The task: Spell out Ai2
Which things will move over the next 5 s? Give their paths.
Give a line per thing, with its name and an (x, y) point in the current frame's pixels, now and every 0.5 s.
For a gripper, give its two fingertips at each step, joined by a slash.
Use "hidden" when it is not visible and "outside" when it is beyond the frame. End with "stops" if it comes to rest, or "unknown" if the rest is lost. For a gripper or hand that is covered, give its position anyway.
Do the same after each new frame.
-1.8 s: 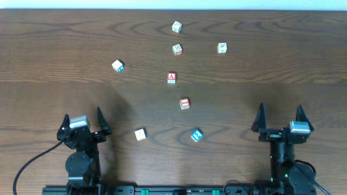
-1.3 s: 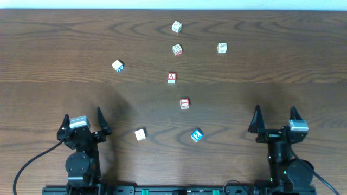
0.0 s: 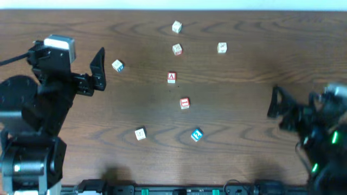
robot's left gripper: (62, 39)/(102, 48) (98, 69)/(126, 76) (126, 77)/(149, 86) (124, 55)/(147, 66) (137, 66)/(158, 76) (159, 66)/(179, 78) (167, 73)/(180, 79) (169, 74)/(179, 78) (169, 79)/(175, 81) (157, 79)/(162, 80) (148, 82)/(156, 83)
robot's right gripper: (276, 85)/(308, 92) (230, 76)/(257, 75) (189, 80)/(216, 74) (181, 81)/(206, 78) (196, 70)/(224, 71) (213, 71)/(241, 74) (213, 73)/(241, 75) (213, 74)/(242, 76) stops

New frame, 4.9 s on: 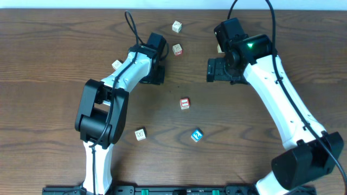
red letter I block: (184, 103) (184, 103) (184, 103) (184, 103) hidden hidden hidden (187, 106) (187, 102) (190, 92) (188, 80)
robot's left gripper: (149, 80)/(155, 81) (142, 84)/(159, 87) (120, 69)/(141, 72) (87, 64)/(118, 66) (88, 64)/(118, 66) (88, 64)/(118, 66) (89, 66)/(119, 69) (89, 65)/(119, 68) (89, 65)/(119, 68) (89, 63)/(120, 66) (89, 61)/(120, 64)
robot's right gripper: (213, 75)/(242, 78) (212, 78)/(241, 80) (196, 93)/(224, 92) (196, 107)/(218, 106) (180, 101)/(202, 105) (177, 103)/(192, 115) (176, 101)/(186, 113) (184, 101)/(193, 109) (185, 98)/(190, 102) (192, 90)/(198, 92) (188, 78)/(194, 79)

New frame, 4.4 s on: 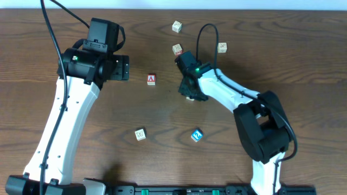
red letter A block: (151, 80) (151, 80) (151, 80) (151, 80) (151, 80) (151, 80) hidden (151, 80) (152, 80) (153, 80) (161, 82)
red letter I block: (190, 95) (190, 80) (181, 84) stops
robot's left gripper: (89, 63)/(120, 66) (89, 61)/(120, 64) (89, 61)/(120, 64) (89, 61)/(120, 64) (89, 61)/(120, 64) (96, 69)/(124, 73) (121, 78)/(144, 82) (138, 71)/(161, 79) (143, 77)/(162, 81) (151, 77)/(158, 78) (163, 81)/(170, 82)
robot's right gripper: (189, 92)/(195, 94) (189, 76)/(195, 78) (179, 81)/(186, 82) (176, 81)/(184, 82) (173, 78)/(185, 80) (193, 73)/(210, 75) (235, 59)/(260, 66) (242, 84)/(268, 91) (247, 80)/(275, 89) stops

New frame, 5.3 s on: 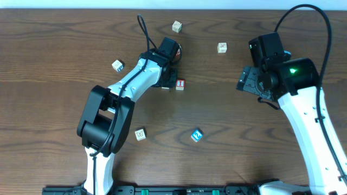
red letter A block: (165, 83) (166, 83) (166, 83) (166, 83) (166, 83) (169, 84) (171, 84) stops
robot's left gripper: (163, 81)/(170, 82) (163, 82)/(174, 83) (154, 77)/(166, 78) (143, 73)/(155, 75) (145, 78)/(158, 79) (154, 80)/(163, 82) (157, 81)/(167, 82) (157, 80)/(168, 82) (139, 80)/(153, 81) (105, 60)/(134, 62) (103, 59)/(131, 66)
robot's right gripper: (247, 82)/(275, 91) (247, 82)/(275, 91) (247, 82)/(276, 92) (247, 84)/(276, 93) (247, 84)/(276, 93) (246, 85)/(276, 94) (246, 85)/(276, 94) (246, 85)/(276, 94) (246, 89)/(275, 98) (204, 135)/(230, 136) (193, 145)/(215, 133)

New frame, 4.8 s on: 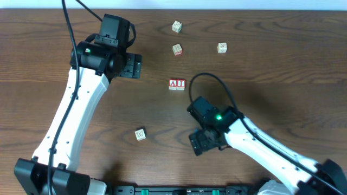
blue number 2 block: (197, 135) hidden hidden hidden hidden hidden (197, 86) stops
robot's right gripper: (198, 147)/(223, 138) (192, 146)/(211, 131) (191, 144)/(206, 127) (193, 143)/(201, 133) (198, 135)/(203, 131) (202, 109)/(208, 107) (198, 88)/(205, 86) (197, 88)/(204, 87) (197, 82)/(203, 81) (199, 83)/(209, 81) (194, 82)/(205, 80)

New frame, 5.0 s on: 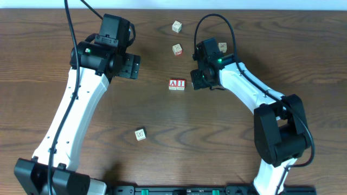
blue number 2 block: (196, 83) hidden hidden (195, 80) (198, 75) (199, 74) (201, 76) (203, 77) stops
robot's right gripper: (194, 82)/(205, 80) (193, 84)/(205, 81) (194, 85)/(204, 83) (193, 82)/(199, 81) (198, 75)/(203, 75) (197, 75)/(202, 77) (198, 77)/(206, 81) (199, 76)/(208, 81) (208, 74)/(219, 77) (213, 73)/(225, 75) (213, 75)/(225, 76)

